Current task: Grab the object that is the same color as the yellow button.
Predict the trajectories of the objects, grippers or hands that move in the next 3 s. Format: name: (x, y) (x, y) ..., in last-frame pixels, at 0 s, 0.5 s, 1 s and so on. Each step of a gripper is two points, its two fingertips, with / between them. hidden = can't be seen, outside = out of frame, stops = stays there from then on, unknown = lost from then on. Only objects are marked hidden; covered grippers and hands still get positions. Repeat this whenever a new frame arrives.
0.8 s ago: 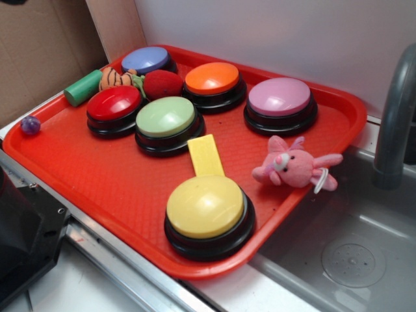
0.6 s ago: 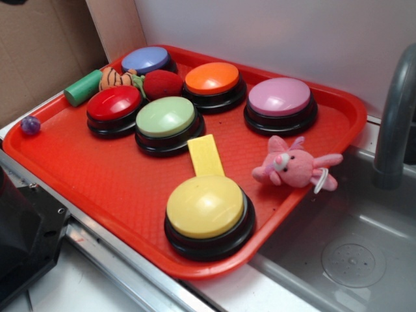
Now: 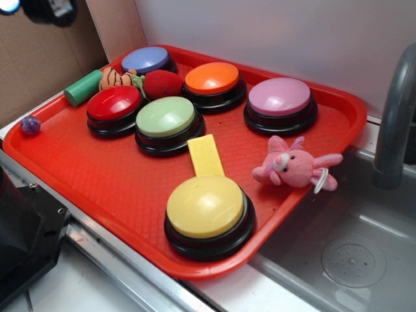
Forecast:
yellow rectangular block: (207, 159) (207, 159) (207, 159) (207, 159) (207, 158) (197, 149) (158, 114)
robot's right gripper: (13, 16)/(57, 24) (87, 71)/(146, 69) (138, 119)/(196, 111) (169, 156)/(222, 147) (184, 162)/(235, 150) (188, 160)/(227, 150) (155, 112)/(196, 112)

